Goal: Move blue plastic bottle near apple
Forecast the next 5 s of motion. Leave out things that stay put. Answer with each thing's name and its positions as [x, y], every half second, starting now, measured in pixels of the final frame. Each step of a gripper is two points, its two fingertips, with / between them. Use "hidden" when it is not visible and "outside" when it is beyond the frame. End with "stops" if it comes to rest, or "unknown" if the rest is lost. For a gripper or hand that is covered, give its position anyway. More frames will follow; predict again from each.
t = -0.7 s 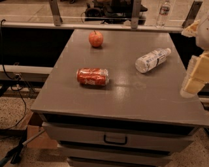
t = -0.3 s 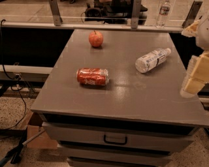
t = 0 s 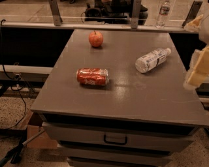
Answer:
clear plastic bottle with blue label: [152, 60] [152, 60] [152, 60] [152, 60] [152, 60] [152, 60] [152, 60] [152, 60] [146, 52] [135, 42] [126, 40]
robot gripper: [184, 28]/[188, 88] [180, 19]/[193, 73] [159, 21]/[187, 64] [157, 20]/[186, 63] [153, 24]/[183, 63] [148, 32]/[180, 65] [143, 38]/[174, 68] [142, 48]/[162, 67] [139, 44]/[152, 57] [130, 34]/[143, 47] [121, 33]/[134, 45]

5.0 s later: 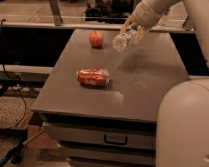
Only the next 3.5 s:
clear plastic bottle with blue label: [126, 40] [119, 38] [114, 40] [110, 44] [104, 44] [99, 43] [98, 53] [97, 53]
robot gripper: [121, 33]/[134, 45] [115, 31]/[127, 44] [110, 33]/[121, 46] [105, 37]/[116, 50] [99, 36]/[111, 50] [95, 35]/[107, 49] [88, 26]/[113, 53] [98, 13]/[124, 49]

